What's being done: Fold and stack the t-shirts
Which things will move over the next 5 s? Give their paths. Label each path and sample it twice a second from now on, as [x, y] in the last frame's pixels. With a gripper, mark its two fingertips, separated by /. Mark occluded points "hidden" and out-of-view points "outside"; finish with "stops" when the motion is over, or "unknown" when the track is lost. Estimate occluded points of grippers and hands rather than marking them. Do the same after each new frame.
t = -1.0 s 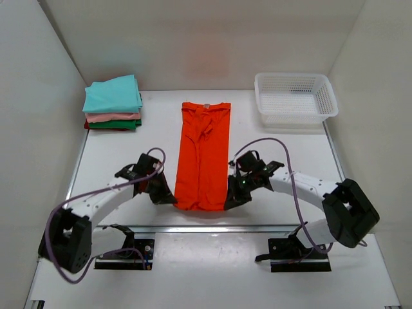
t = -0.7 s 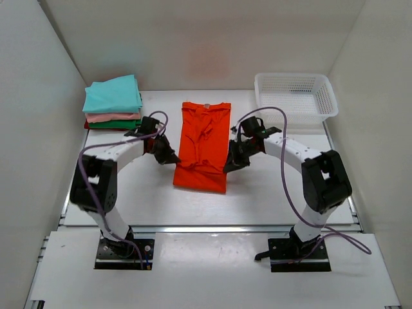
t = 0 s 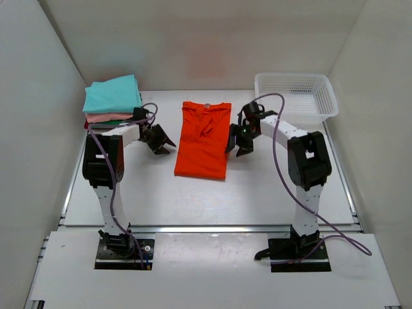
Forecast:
orange t-shirt: [203, 141] [203, 141] [203, 141] [204, 150] [205, 170] [205, 157] [203, 149] [203, 149] [203, 149] [200, 147] [179, 132]
robot's left gripper: [170, 152]/[175, 146] [174, 170]/[182, 164] [172, 177]/[180, 171] [181, 175]/[181, 175] [179, 205]/[179, 205] [180, 155]/[180, 155] [167, 132]/[178, 119] [167, 150]/[179, 138] [179, 151]/[195, 146] [187, 152]/[187, 152] [163, 110]/[164, 110]
robot's right gripper: [225, 153]/[236, 155] [218, 174]/[228, 177] [216, 173]/[224, 178] [221, 181]/[223, 182] [232, 210]/[233, 211] [232, 160]/[234, 160] [232, 117]/[241, 121] [237, 140]/[244, 143] [242, 138]/[248, 140] [247, 136]/[253, 139] [260, 133]/[266, 136]

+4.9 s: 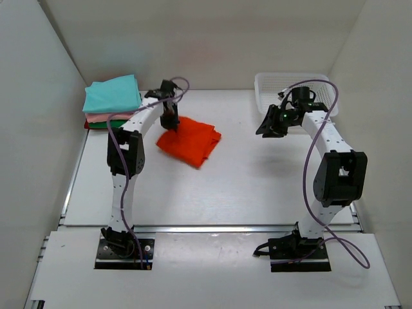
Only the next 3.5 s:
orange t-shirt: [189, 141] [151, 106] [142, 88] [117, 82] [113, 87] stops
robot's left gripper: [174, 131]/[175, 131] [149, 93]/[150, 93] [134, 78]/[134, 78] [97, 74]/[98, 73] [86, 75]/[95, 70] [98, 81]/[114, 69] [137, 113]/[150, 101] [133, 120]/[149, 110]
robot's right gripper: [257, 133]/[263, 136] [260, 136]/[266, 139] [256, 147]/[261, 149] [249, 144]/[255, 146] [248, 144]/[253, 146] [251, 149]/[257, 151] [269, 158]/[274, 161] [262, 160]/[267, 163]

